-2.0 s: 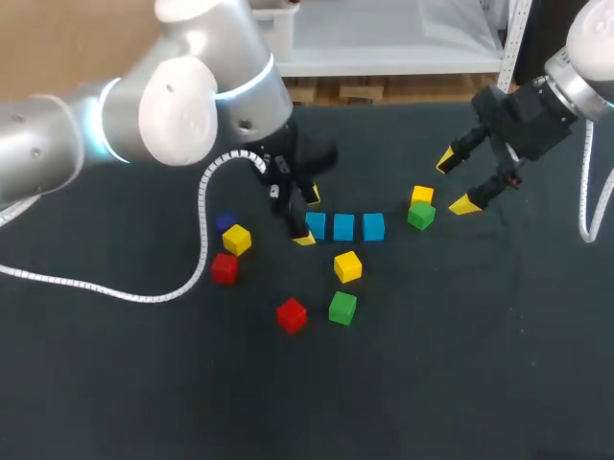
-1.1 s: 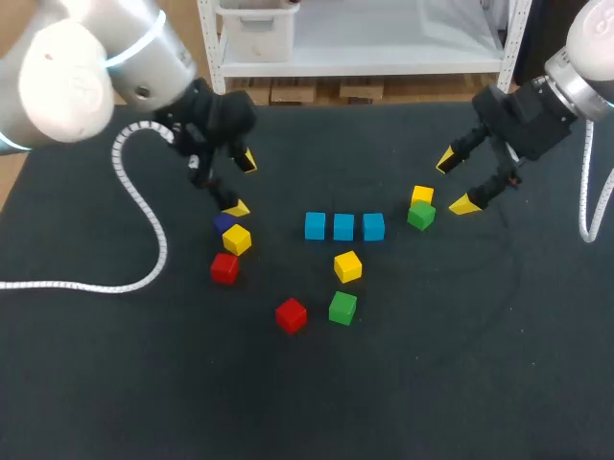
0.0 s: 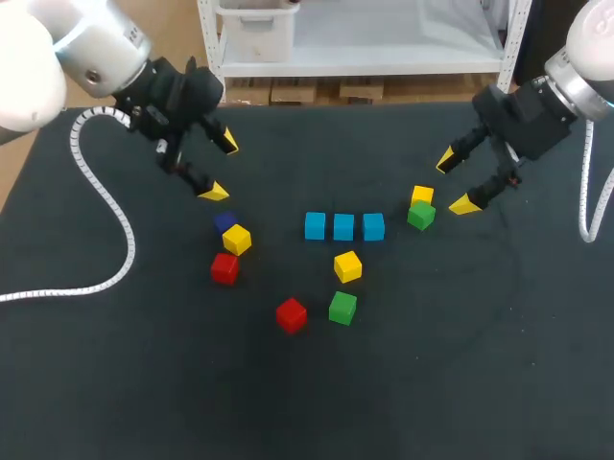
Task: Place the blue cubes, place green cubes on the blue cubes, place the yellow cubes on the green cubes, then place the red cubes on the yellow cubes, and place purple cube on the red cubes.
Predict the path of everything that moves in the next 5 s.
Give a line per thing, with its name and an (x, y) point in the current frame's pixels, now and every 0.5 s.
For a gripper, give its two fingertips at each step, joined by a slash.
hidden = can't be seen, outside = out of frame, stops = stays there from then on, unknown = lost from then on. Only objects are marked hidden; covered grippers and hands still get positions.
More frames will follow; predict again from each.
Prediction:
yellow cube: (421, 198) (421, 198) (421, 198) (421, 198) (421, 198) (421, 198) (421, 198) (421, 198) (426, 198) (437, 197) (441, 196)
robot's right gripper: (454, 209)/(442, 171) (454, 209)/(442, 171) (454, 209)/(442, 171) (442, 211)/(425, 168) (457, 218)/(423, 177) (444, 226)/(405, 191) (431, 229)/(404, 206) (437, 235)/(400, 204) (442, 231)/(406, 203) (461, 224)/(426, 196) (447, 225)/(407, 196)

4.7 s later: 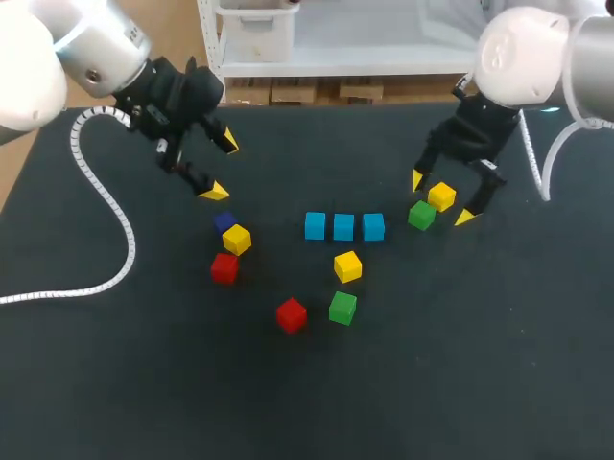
green cube: (422, 215) (422, 215) (422, 215) (420, 210) (411, 200) (391, 198) (366, 206) (362, 211) stops
robot's right gripper: (457, 222)/(418, 191) (442, 224)/(408, 200) (438, 224)/(410, 204) (428, 218)/(414, 207) (417, 203)/(409, 190) (398, 202)/(395, 188) (371, 213)/(369, 199) (366, 218)/(365, 204) stops

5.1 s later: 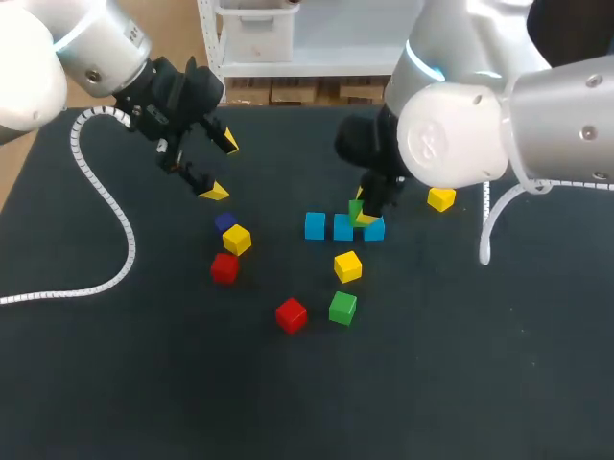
robot's right gripper: (363, 220)/(362, 206) (364, 220)/(363, 206) (364, 220)/(363, 206) (364, 221)/(363, 207) (365, 222)/(363, 204) (363, 222)/(361, 203) (361, 221)/(360, 202) (365, 227)/(359, 188) (418, 207)/(409, 167) (471, 217)/(462, 176) (490, 221)/(476, 180)

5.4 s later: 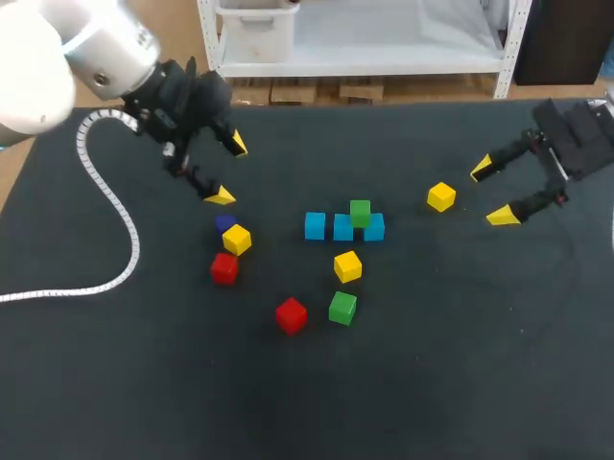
green cube: (342, 308) (342, 308) (342, 308) (342, 308) (342, 308) (342, 308) (343, 307) (337, 286) (322, 238) (320, 215) (326, 212)
robot's left gripper: (242, 154)/(230, 198) (308, 189)/(299, 239) (339, 221)/(333, 275) (356, 254)/(343, 308) (355, 273)/(341, 324) (351, 289)/(341, 324) (344, 292)/(335, 319) (343, 282)/(340, 298) (311, 228)/(310, 246) (316, 200)/(314, 216) (322, 199)/(321, 214)

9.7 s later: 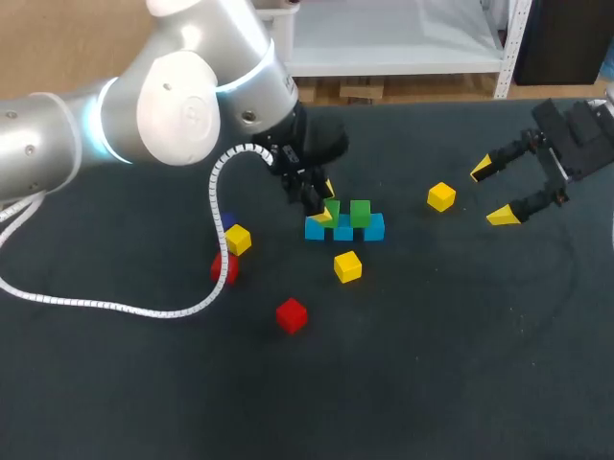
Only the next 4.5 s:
robot's left gripper: (328, 198)/(326, 217) (328, 197)/(326, 220) (325, 183)/(321, 224) (290, 181)/(285, 223) (252, 188)/(242, 232) (229, 188)/(216, 233) (198, 196)/(185, 244) (192, 197)/(177, 246) stops
robot's right gripper: (489, 219)/(475, 179) (489, 219)/(475, 179) (489, 219)/(475, 179) (489, 219)/(475, 179) (489, 219)/(475, 179) (489, 219)/(475, 179) (489, 219)/(475, 179) (486, 227)/(465, 184) (437, 268)/(407, 221) (399, 281)/(363, 238)

